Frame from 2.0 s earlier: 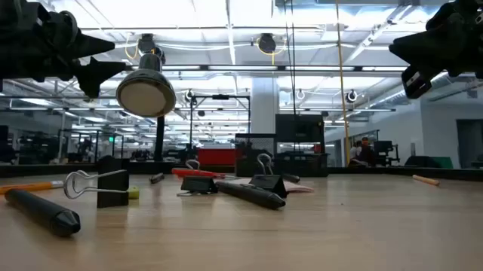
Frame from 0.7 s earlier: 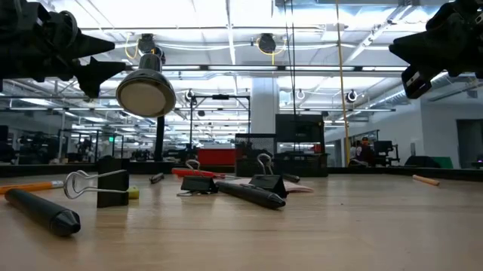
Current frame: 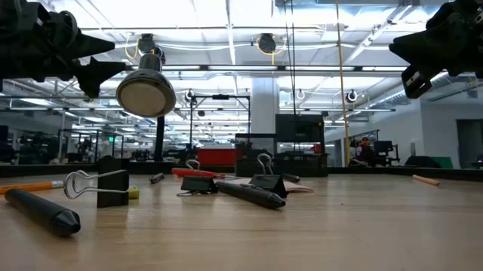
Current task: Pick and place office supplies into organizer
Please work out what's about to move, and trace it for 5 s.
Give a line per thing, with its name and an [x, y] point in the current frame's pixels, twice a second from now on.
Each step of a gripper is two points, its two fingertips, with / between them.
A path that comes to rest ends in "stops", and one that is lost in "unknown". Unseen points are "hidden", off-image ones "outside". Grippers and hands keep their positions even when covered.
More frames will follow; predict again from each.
robot's left gripper: [127, 65]/[114, 46] [126, 63]/[114, 39] [127, 47]/[118, 19] [127, 50]/[119, 22] [123, 37]/[122, 36] [126, 49]/[125, 43] [127, 51]/[126, 47] [126, 48]/[125, 44] [124, 45]/[124, 41] stops
robot's right gripper: [394, 59]/[391, 62] [379, 54]/[378, 58] [373, 66]/[373, 70] [372, 73]/[372, 77] [374, 54]/[373, 58] [376, 32]/[376, 32] [385, 53]/[385, 53] [398, 94]/[398, 94] [390, 96]/[390, 96] [397, 138]/[418, 140] [398, 152]/[419, 155]

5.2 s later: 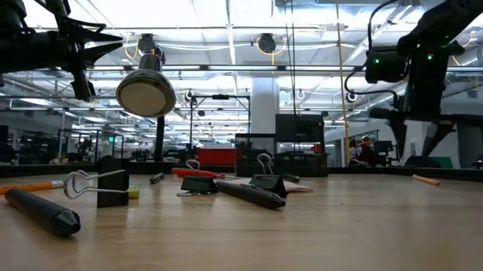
orange pencil: [426, 180] [426, 180] [426, 180] [426, 180] [426, 180] [433, 180] [421, 176] [393, 176] [380, 178] stops
robot's left gripper: [124, 43]/[123, 39] [123, 40]/[122, 36] [121, 32]/[120, 28] [121, 32]/[120, 28] [121, 32]/[120, 28] [121, 32]/[120, 28] [121, 32]/[120, 28] [122, 34]/[121, 30] [122, 34]/[121, 30] [123, 37]/[122, 33] [124, 40]/[123, 36]
robot's right gripper: [403, 158]/[423, 160] [403, 167]/[422, 168] [410, 174]/[429, 174] [412, 179]/[427, 179] [416, 179]/[422, 179] [416, 179]/[419, 179] [398, 169]/[400, 170] [364, 148]/[365, 148] [351, 137]/[352, 138] [330, 136]/[340, 140] [347, 159]/[363, 162]

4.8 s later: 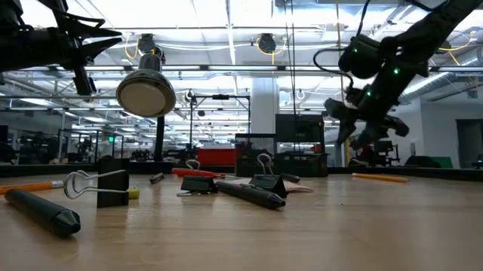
robot's left gripper: [123, 38]/[122, 34] [124, 40]/[123, 36] [124, 40]/[123, 36] [124, 40]/[123, 36] [124, 40]/[123, 36] [124, 40]/[123, 36] [124, 41]/[123, 37] [125, 42]/[124, 38] [125, 44]/[124, 40] [126, 46]/[125, 43] [127, 52]/[126, 48]
robot's right gripper: [340, 147]/[355, 150] [347, 166]/[364, 168] [347, 173]/[364, 175] [352, 179]/[363, 180] [355, 182]/[357, 182] [349, 174]/[349, 174] [345, 164]/[345, 164] [327, 157]/[339, 162] [331, 160]/[344, 165] [344, 152]/[354, 155] [341, 160]/[350, 160]

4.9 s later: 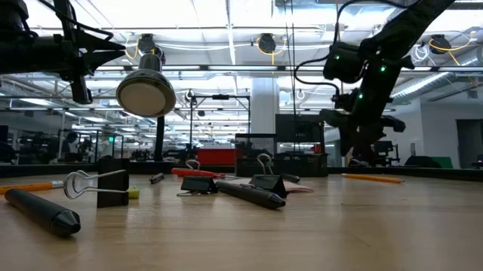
orange pencil: [373, 178] [373, 178] [373, 178] [371, 178] [373, 178] [392, 179] [402, 179] stops
robot's left gripper: [127, 52]/[126, 48] [127, 51]/[126, 48] [127, 51]/[126, 48] [127, 52]/[126, 48] [127, 52]/[126, 48] [127, 53]/[126, 49] [128, 57]/[127, 53] [128, 57]/[127, 54] [128, 60]/[128, 56] [129, 63]/[128, 59] [129, 66]/[129, 63]
robot's right gripper: [343, 156]/[352, 156] [342, 171]/[352, 171] [340, 173]/[350, 172] [343, 186]/[352, 185] [365, 196]/[365, 196] [359, 179]/[359, 179] [354, 166]/[354, 166] [348, 152]/[348, 152] [356, 138]/[370, 147] [351, 130]/[369, 142] [365, 140]/[382, 151]

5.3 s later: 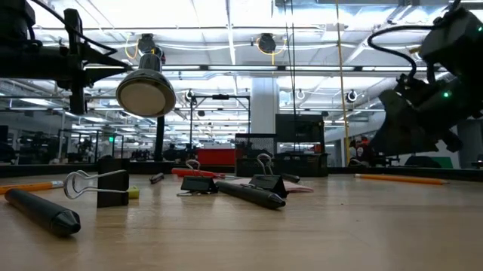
orange pencil: [402, 179] [402, 179] [402, 179] [402, 179] [402, 179] [399, 177] [389, 167] [367, 146] [341, 115] [308, 76] [291, 46]
robot's left gripper: [129, 69]/[129, 66] [129, 76]/[129, 73] [129, 76]/[129, 73] [129, 76]/[129, 73] [129, 77]/[129, 73] [129, 76]/[129, 73] [129, 77]/[129, 73] [129, 76]/[129, 72] [130, 74]/[129, 58] [144, 38]/[140, 15] [181, 24]/[180, 1]
robot's right gripper: [371, 146]/[385, 152] [379, 161]/[392, 164] [379, 181]/[392, 181] [379, 184]/[389, 184] [382, 184]/[383, 184] [373, 179]/[374, 179] [361, 165]/[362, 165] [341, 144]/[342, 145] [308, 112]/[309, 113] [281, 76]/[281, 77] [265, 42]/[265, 44]

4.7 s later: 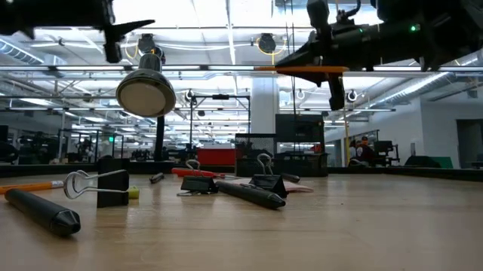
orange pencil: [302, 69] [285, 30] [276, 15] [276, 15] [276, 16] [276, 16] [276, 15] [275, 14] [270, 17] [256, 43] [244, 69]
robot's left gripper: [160, 20]/outside [187, 26]/[187, 4] [215, 16]/outside [220, 24]/[221, 2] [233, 18]/outside [243, 20]/outside [252, 23]/[252, 1] [252, 15]/[252, 9] [249, 17]/[249, 14] [239, 31]/[239, 30] [227, 58]/[228, 57]
robot's right gripper: [276, 68]/[277, 70] [261, 29]/[261, 31] [255, 18]/[255, 20] [255, 18]/[255, 19] [255, 19]/[256, 21] [255, 20]/[256, 21] [254, 19]/[254, 20] [254, 17]/[255, 19] [255, 14]/[256, 23] [295, 15]/[297, 29] [315, 30]/[315, 43]

